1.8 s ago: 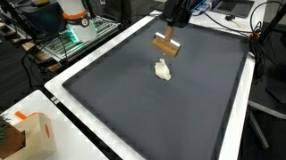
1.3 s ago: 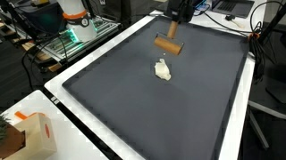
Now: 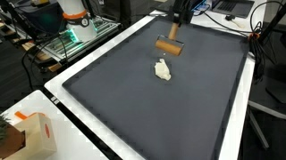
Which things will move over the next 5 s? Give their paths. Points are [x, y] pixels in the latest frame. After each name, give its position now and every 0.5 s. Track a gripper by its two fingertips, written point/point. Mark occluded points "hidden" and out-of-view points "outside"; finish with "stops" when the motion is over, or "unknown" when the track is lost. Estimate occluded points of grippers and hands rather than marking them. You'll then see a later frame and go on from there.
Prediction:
wooden dough roller: [170, 42] [172, 43] [174, 44] [175, 44] [178, 45] [179, 43] [174, 36] [165, 24] [159, 16] [159, 23] [164, 40]
gripper: [175, 26]/[178, 27] [176, 26]/[179, 28] [179, 28]/[181, 29] [180, 29]/[182, 30] [181, 29]/[183, 30] [186, 28]/[186, 27] [180, 21]/[178, 19] [173, 5]/[169, 3] outside [167, 5]/[161, 3] [173, 27]/[166, 24]

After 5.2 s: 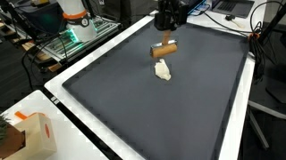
wooden dough roller: [164, 46] [163, 54] [161, 56] [163, 57] [164, 59] [165, 62] [166, 65] [168, 68] [168, 69] [168, 66] [168, 66]
gripper: [173, 34]/[166, 31] [170, 43]/[164, 39] [168, 46]/[163, 42] [169, 47]/[163, 43] [171, 48]/[165, 44] [171, 50]/[166, 47] [173, 53]/[168, 50] [174, 55]/[169, 52] [174, 56]/[169, 53] [175, 53]/[170, 49] [174, 53]/[167, 47]

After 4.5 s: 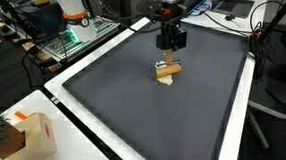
wooden dough roller: [168, 66] [168, 66] [168, 65] [164, 63] [162, 56] [161, 49] [162, 50] [169, 49] [177, 47] [182, 45] [181, 47]
gripper: [175, 53]/[170, 49] [174, 53]/[168, 47] [173, 52]/[168, 47] [169, 50]/[164, 44] [166, 44]/[162, 38] [164, 34]/[162, 26] [164, 36]/[162, 28] [166, 38]/[167, 28] [173, 40]/[176, 28] [178, 43]/[181, 31] [175, 43]/[179, 31]

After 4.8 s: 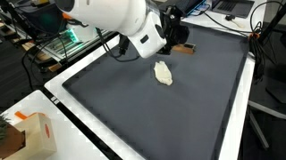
wooden dough roller: [181, 46] [180, 47] [179, 48] [178, 49] [177, 51] [176, 53] [175, 52] [171, 53] [166, 53] [162, 55] [159, 58]
gripper: [175, 44]/[180, 32] [174, 42]/[179, 30] [172, 45]/[178, 34] [173, 48]/[180, 38] [173, 51]/[180, 42] [173, 52]/[179, 43] [174, 49]/[181, 39] [172, 45]/[179, 35] [165, 43]/[173, 33] [161, 47]/[170, 39] [160, 47]/[170, 40]

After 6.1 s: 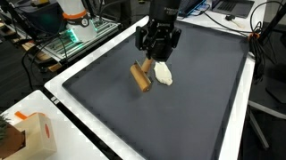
wooden dough roller: [143, 75] [140, 76] [138, 77] [140, 76] [143, 75] [146, 73] [146, 72] [149, 68] [153, 62] [160, 52] [157, 42]
gripper: [148, 61]/[159, 59] [144, 64]/[155, 64] [144, 64]/[155, 65] [147, 63]/[157, 63] [150, 61]/[161, 61] [153, 59]/[163, 59] [154, 58]/[163, 58] [156, 55]/[165, 54] [159, 47]/[167, 45] [165, 36]/[171, 30] [161, 27]/[163, 19]

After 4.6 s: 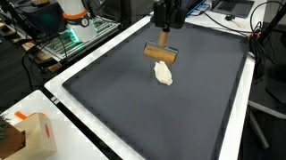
wooden dough roller: [161, 49] [156, 41] [155, 35] [155, 36] [159, 47] [162, 59] [163, 61] [165, 64] [167, 69] [169, 71] [170, 73]
gripper: [166, 34]/[171, 27] [160, 25]/[161, 17] [160, 19]/[157, 10] [160, 19]/[157, 11] [165, 35]/[161, 27] [167, 48]/[164, 40] [168, 50]/[164, 43] [170, 53]/[166, 45] [173, 57]/[168, 49] [174, 58]/[170, 51] [176, 61]/[172, 53]

